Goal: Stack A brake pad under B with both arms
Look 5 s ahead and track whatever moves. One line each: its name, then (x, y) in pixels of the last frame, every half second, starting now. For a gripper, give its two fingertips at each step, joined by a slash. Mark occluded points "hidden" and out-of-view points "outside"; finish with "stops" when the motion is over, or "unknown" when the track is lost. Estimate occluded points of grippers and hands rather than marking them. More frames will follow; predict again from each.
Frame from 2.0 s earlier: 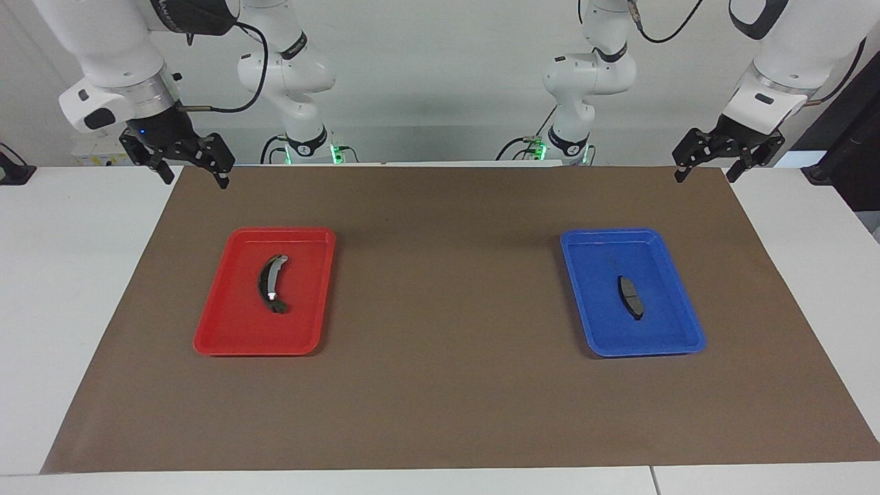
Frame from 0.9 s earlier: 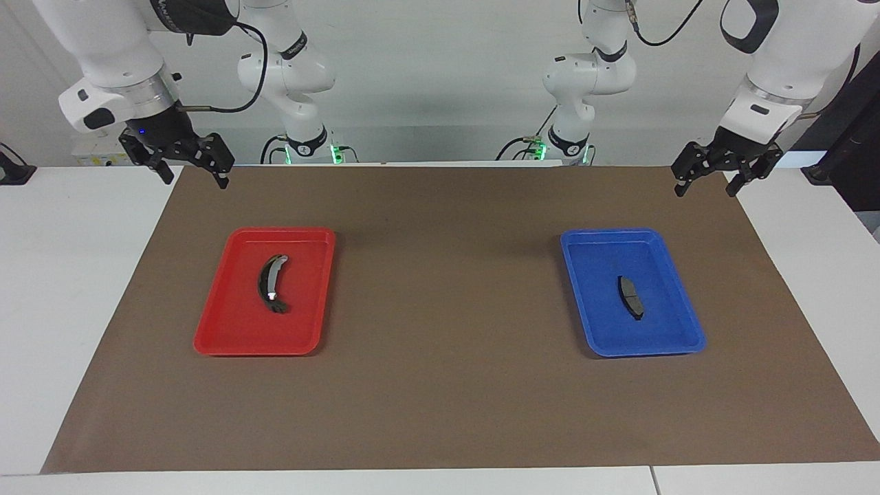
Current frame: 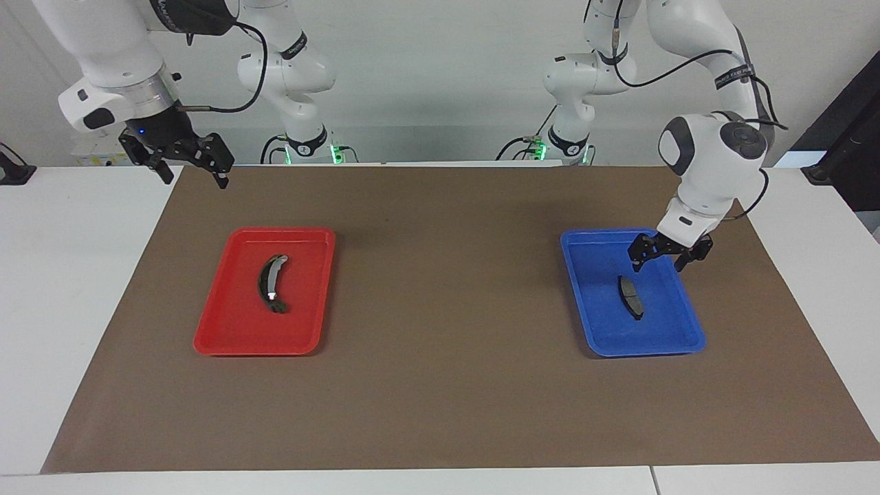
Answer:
small dark brake pad: (631, 297) (631, 297) (631, 297) (630, 287) (559, 283) (485, 290) (465, 298) stops
long curved brake shoe: (272, 283) (272, 283) (272, 283) (272, 283) (272, 283) (272, 283) (272, 283) (272, 283) (273, 282) (281, 281) (329, 281)
left gripper: (169, 183)/(224, 187) (169, 183)/(224, 187) (169, 183)/(224, 187) (168, 183)/(223, 187) (174, 200)/(228, 204) (223, 252)/(269, 253) (243, 277)/(285, 275) (251, 288)/(290, 284) (261, 288)/(284, 285) (274, 286)/(288, 283) (321, 285)/(335, 282)
right gripper: (637, 271)/(679, 271) (624, 295)/(663, 295) (623, 298)/(648, 300) (624, 288)/(637, 289) (552, 285)/(566, 286) (480, 291)/(494, 292) (458, 299)/(473, 300) (453, 296)/(491, 296) (545, 278)/(588, 275) (638, 245)/(684, 241) (696, 199)/(746, 194)

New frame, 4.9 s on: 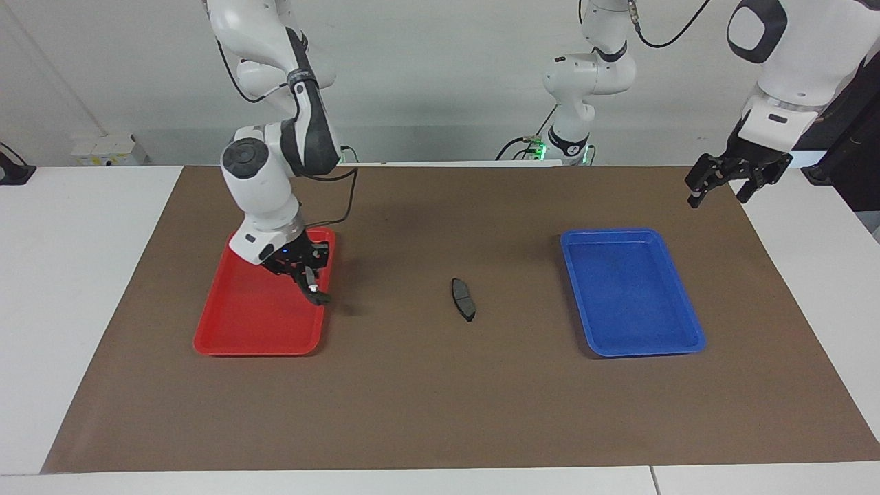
long curved brake shoe: (308, 278) (381, 290) (430, 294) (456, 297) (462, 299) stops
left gripper: (301, 282)/(315, 279) (370, 293)/(385, 290) (420, 298)/(435, 295) (447, 302)/(461, 298) (453, 303)/(468, 299) (454, 305)/(469, 301) (452, 307)/(468, 302) (446, 307)/(473, 301) (386, 306)/(430, 303) (278, 279)/(328, 285) (194, 220)/(244, 228)
right gripper: (693, 208)/(743, 202) (702, 176)/(753, 172) (697, 178)/(748, 175) (692, 180)/(744, 177) (687, 184)/(738, 182) stops

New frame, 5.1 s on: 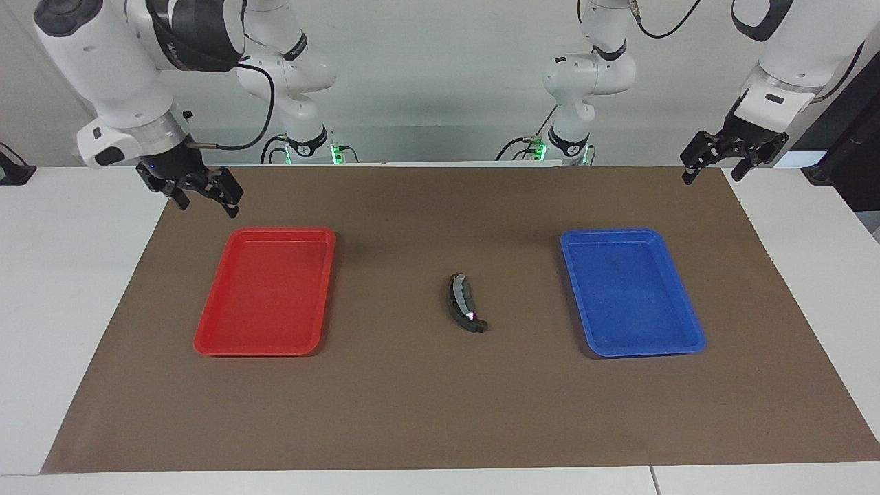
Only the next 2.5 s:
left gripper: (184, 209)/(234, 217) (165, 183)/(218, 192) (161, 180)/(213, 188) (162, 174)/(216, 181) (182, 186)/(237, 189) (180, 187)/(235, 190)

